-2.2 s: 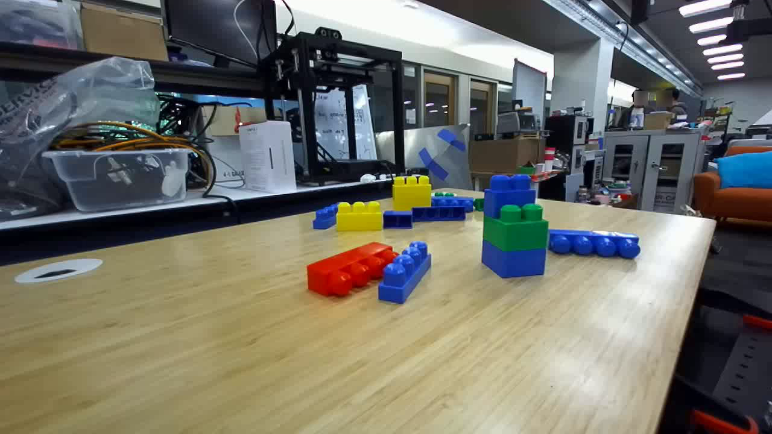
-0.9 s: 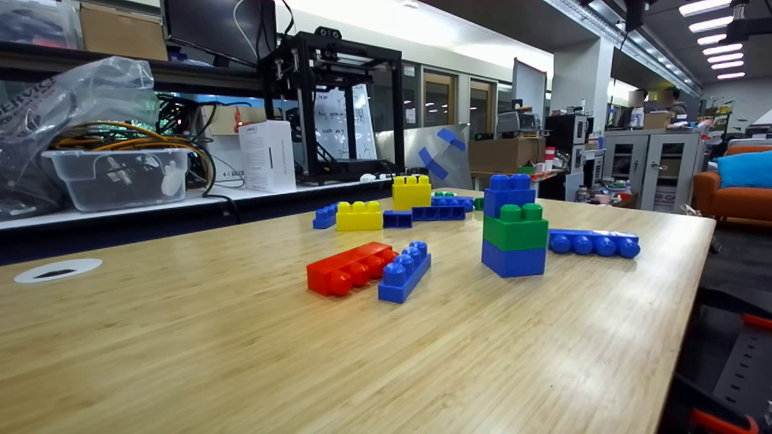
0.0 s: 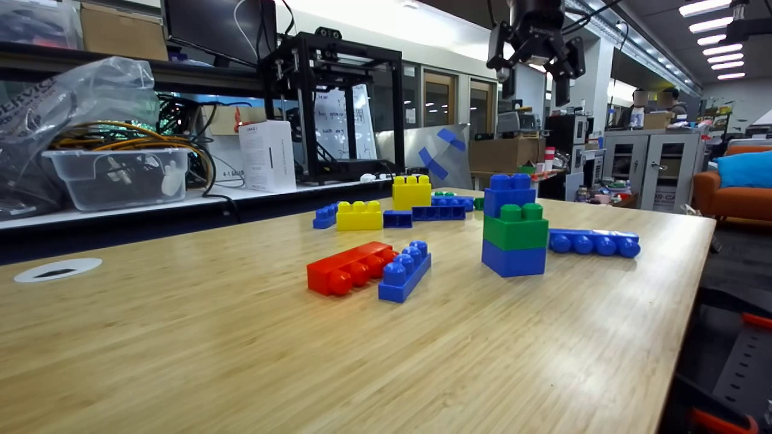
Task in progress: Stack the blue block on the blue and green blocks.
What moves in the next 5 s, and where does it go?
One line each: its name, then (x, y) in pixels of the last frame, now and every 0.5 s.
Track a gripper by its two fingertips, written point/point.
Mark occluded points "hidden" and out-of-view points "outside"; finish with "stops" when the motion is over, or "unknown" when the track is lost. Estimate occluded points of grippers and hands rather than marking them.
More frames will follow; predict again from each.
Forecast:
blue and green block stack: (514, 227) (514, 227) (514, 227) (514, 227) (514, 227) (514, 227) (514, 227) (512, 226) (492, 219) (457, 207) (427, 202)
gripper: (559, 106)/(510, 99) (536, 135)/(486, 132) (538, 165)/(488, 165) (537, 182)/(487, 183) (535, 185)/(485, 187) (534, 190)/(485, 193) (532, 198)/(483, 200) (525, 204)/(490, 206) (509, 199)/(474, 200) (471, 186)/(437, 184) (441, 185)/(408, 185)

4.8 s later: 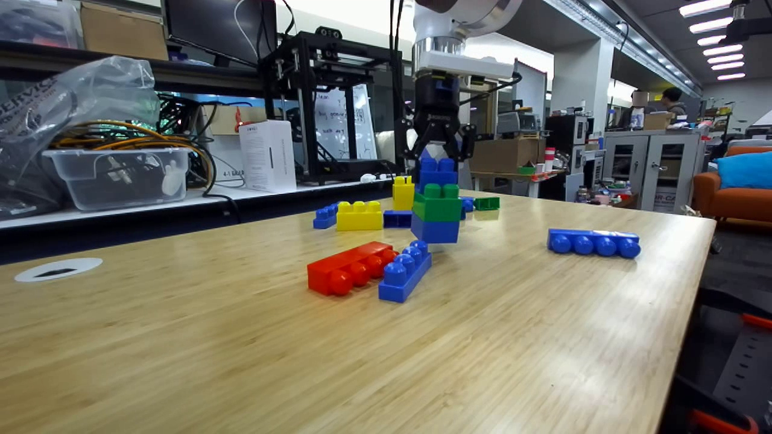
blue and green block stack: (437, 203) (414, 201) (402, 207) (394, 211) (391, 211) (400, 212) (409, 208) (408, 205) stops
gripper: (451, 185)/(418, 184) (427, 182)/(395, 183) (413, 188)/(382, 191) (405, 192)/(373, 195) (402, 192)/(369, 196) (407, 194)/(380, 197) (408, 187)/(391, 191) (404, 185)/(393, 190) (398, 185)/(389, 190) stops

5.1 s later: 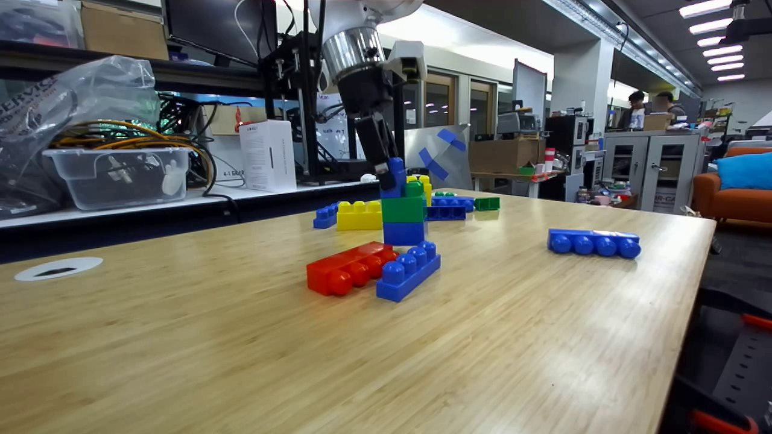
blue and green block stack: (402, 204) (401, 205) (384, 209) (361, 215) stops
gripper: (394, 185)/(389, 189) (393, 185)/(388, 189) (378, 188)/(372, 193) (355, 194)/(349, 201) (353, 197)/(348, 205) (349, 185)/(340, 195) (342, 149)/(331, 154) (363, 127)/(352, 129) (383, 128)/(364, 128) (393, 142)/(359, 143) (401, 160)/(362, 162)

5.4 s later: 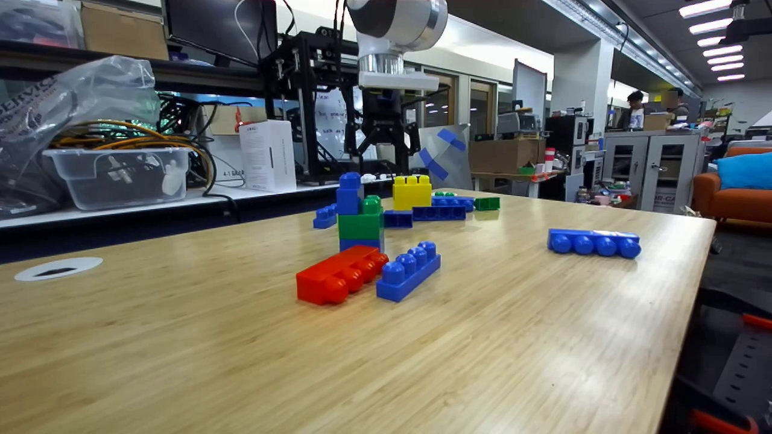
gripper: (403, 175)/(363, 176) (413, 182)/(373, 183) (421, 187)/(381, 188) (428, 192)/(388, 193) (419, 193)/(379, 191) (415, 190)/(376, 186) (417, 195)/(379, 192) stops

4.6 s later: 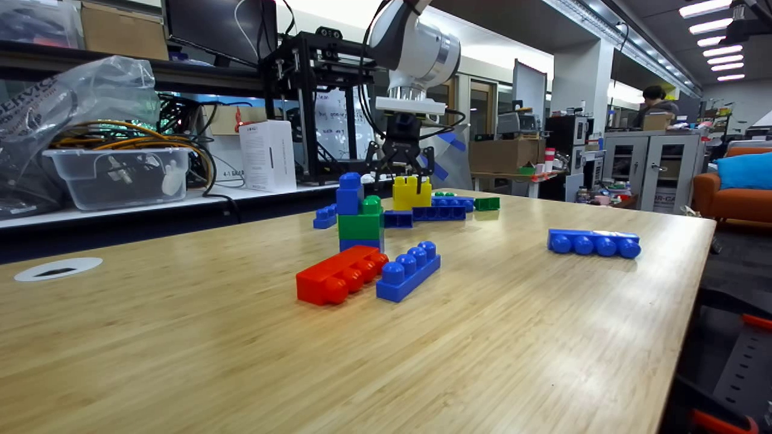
small blue block: (397, 219) (397, 219) (397, 219) (397, 219) (397, 219) (398, 218) (395, 208) (412, 190) (432, 172) (441, 163) (449, 154)
gripper: (417, 194)/(379, 191) (419, 201)/(381, 198) (415, 211)/(378, 208) (418, 211)/(380, 210) (420, 215)/(382, 215) (415, 219)/(386, 219) (411, 212)/(384, 212) (405, 168)/(380, 167) (434, 168)/(416, 167) (450, 160)/(444, 156) (443, 156)/(450, 150)

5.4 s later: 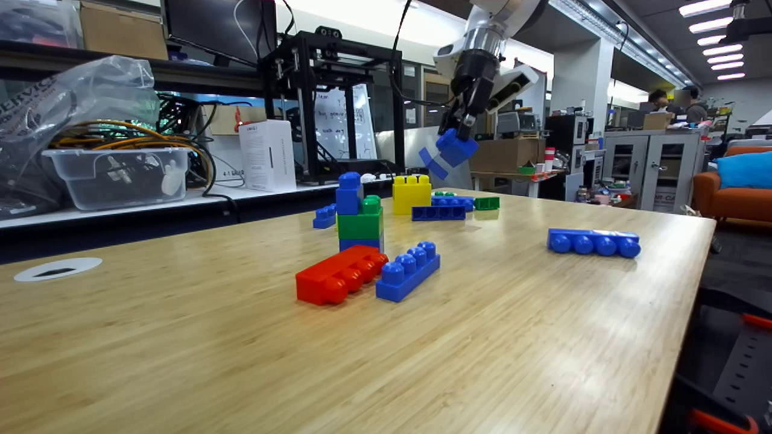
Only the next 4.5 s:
small blue block: (456, 147) (458, 147) (456, 148) (453, 145) (451, 141) (447, 145) (441, 165) (441, 184) (448, 197) (453, 208)
gripper: (446, 153)/(463, 142) (447, 154)/(468, 140) (444, 155)/(466, 141) (444, 155)/(466, 141) (442, 152)/(464, 136) (434, 150)/(463, 137) (427, 169)/(456, 163) (428, 186)/(457, 182) (436, 199)/(466, 197) (440, 208)/(470, 209)

